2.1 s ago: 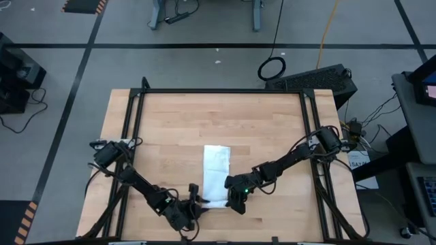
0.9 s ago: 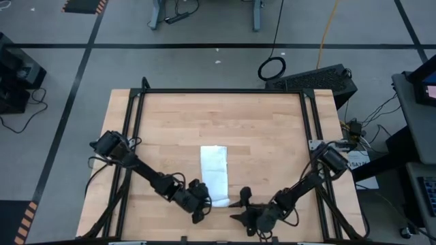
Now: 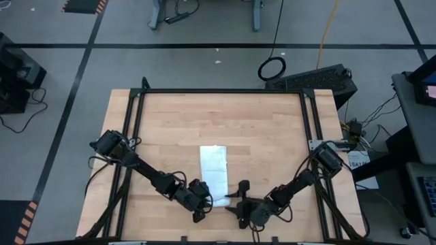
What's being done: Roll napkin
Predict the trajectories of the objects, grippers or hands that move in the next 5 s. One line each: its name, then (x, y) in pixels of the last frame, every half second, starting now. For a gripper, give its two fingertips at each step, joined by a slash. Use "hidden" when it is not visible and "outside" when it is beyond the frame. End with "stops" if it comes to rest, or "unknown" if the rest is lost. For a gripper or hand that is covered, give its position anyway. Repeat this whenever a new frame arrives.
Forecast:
white napkin: (215, 176) (215, 176) (211, 180) (212, 179) (213, 177) (214, 176) (212, 177) (209, 179) (207, 180) (211, 180) (208, 184)
robot's left gripper: (208, 205)/(208, 206) (208, 205)/(208, 206) (201, 207)/(201, 213) (203, 203)/(203, 215) (206, 199)/(205, 210) (204, 202)/(204, 203) (204, 205)/(204, 207) (205, 206)/(205, 208) (204, 207)/(204, 209) (195, 199)/(196, 208) (199, 202)/(199, 216)
robot's right gripper: (225, 206)/(225, 195) (224, 204)/(224, 200) (223, 207)/(223, 205) (220, 207)/(220, 205) (219, 206)/(220, 205) (226, 210)/(227, 204) (229, 215)/(227, 203) (221, 213)/(220, 202) (220, 204)/(219, 197) (219, 206)/(219, 205) (218, 209)/(218, 207)

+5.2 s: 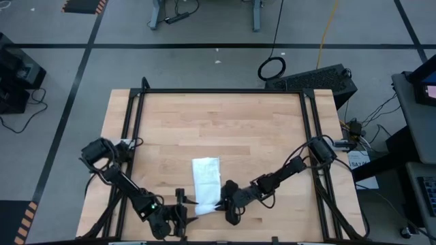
white napkin: (207, 185) (207, 184) (207, 183) (207, 183) (209, 183) (210, 182) (211, 182) (212, 182) (213, 183) (215, 182) (217, 181)
robot's left gripper: (198, 205)/(198, 219) (199, 209)/(198, 219) (198, 206)/(198, 207) (199, 208)/(199, 209) (201, 207)/(202, 208) (201, 207)/(201, 208) (201, 206)/(201, 207) (198, 202)/(199, 213) (203, 202)/(202, 212) (205, 202)/(204, 204) (208, 203)/(208, 205)
robot's right gripper: (216, 208)/(216, 206) (214, 207)/(215, 205) (220, 210)/(219, 205) (225, 214)/(223, 204) (221, 209)/(219, 199) (220, 207)/(219, 197) (219, 204)/(219, 200) (219, 202)/(220, 200) (219, 204)/(219, 202) (221, 206)/(220, 202) (230, 215)/(229, 202)

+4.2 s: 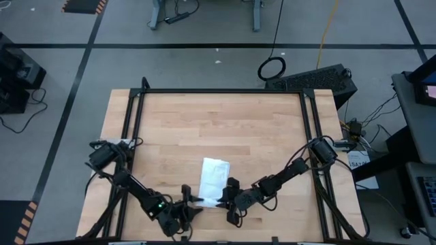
white napkin: (213, 183) (216, 182) (218, 181) (220, 180) (221, 180) (221, 181) (220, 183) (220, 185) (220, 187) (221, 189) (220, 191)
robot's left gripper: (204, 200)/(203, 209) (205, 204)/(205, 205) (211, 199)/(211, 201) (214, 198)/(214, 200) (214, 199)/(214, 201) (213, 199)/(214, 202) (209, 199)/(210, 206) (207, 206)/(207, 214) (208, 202)/(208, 209) (210, 202)/(209, 209) (207, 206)/(207, 208)
robot's right gripper: (219, 205)/(219, 203) (229, 210)/(227, 201) (229, 214)/(228, 203) (230, 204)/(231, 195) (227, 204)/(227, 195) (229, 198)/(229, 197) (229, 200)/(230, 198) (226, 203)/(227, 201) (226, 207)/(226, 205) (225, 208)/(225, 206) (230, 209)/(229, 201)

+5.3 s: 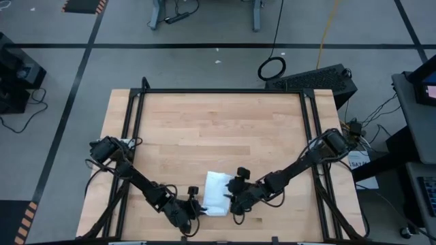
white napkin: (219, 194) (219, 192) (220, 190) (221, 189) (222, 188) (224, 188) (226, 189) (224, 189) (223, 190) (222, 192) (221, 194)
robot's left gripper: (206, 212)/(206, 213) (210, 209)/(210, 211) (212, 206)/(212, 207) (213, 205)/(213, 207) (214, 204)/(214, 205) (215, 203)/(215, 204) (217, 194)/(216, 202) (218, 178)/(217, 186) (209, 182)/(209, 190) (208, 191)/(207, 199) (212, 194)/(208, 202)
robot's right gripper: (224, 194)/(225, 186) (223, 188)/(224, 187) (225, 186)/(225, 186) (233, 204)/(233, 198) (228, 214)/(227, 203) (227, 209)/(227, 199) (228, 205)/(228, 201) (228, 205)/(228, 201) (227, 207)/(227, 203) (224, 208)/(224, 205) (224, 211)/(224, 207)

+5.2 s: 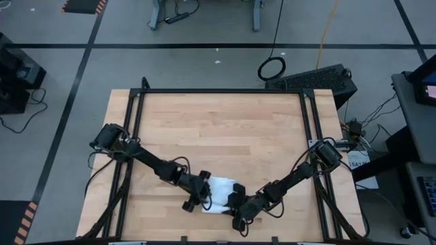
robot's left gripper: (209, 196)/(205, 203) (206, 201)/(202, 208) (199, 200)/(196, 209) (207, 212)/(206, 220) (209, 208)/(208, 217) (207, 211)/(207, 213) (206, 212)/(206, 214) (211, 210)/(211, 212) (212, 204)/(211, 206) stops
robot's right gripper: (224, 212)/(225, 209) (223, 215)/(224, 212) (222, 214)/(223, 211) (222, 213)/(222, 210) (222, 213)/(222, 210) (224, 215)/(224, 210) (230, 206)/(230, 197) (228, 200)/(228, 199) (227, 202)/(227, 202) (233, 201)/(233, 197) (231, 218)/(231, 206)

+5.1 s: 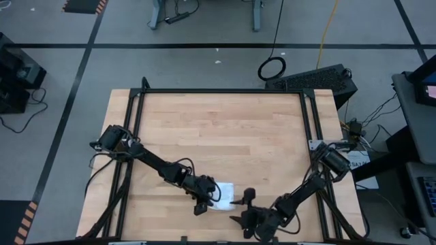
robot's left gripper: (212, 203)/(212, 205) (212, 203)/(212, 205) (209, 204)/(209, 209) (210, 207)/(208, 214) (211, 207)/(209, 214) (213, 200)/(210, 210) (209, 200)/(207, 208) (210, 204)/(206, 213) (211, 202)/(208, 209) (210, 200)/(210, 202) (209, 199)/(209, 201)
robot's right gripper: (230, 216)/(230, 203) (225, 208)/(225, 201) (226, 204)/(226, 203) (226, 204)/(227, 203) (225, 206)/(225, 205) (223, 206)/(223, 205) (223, 207)/(223, 206) (223, 207)/(223, 206) (222, 208)/(222, 206) (225, 210)/(226, 205) (230, 220)/(229, 209)

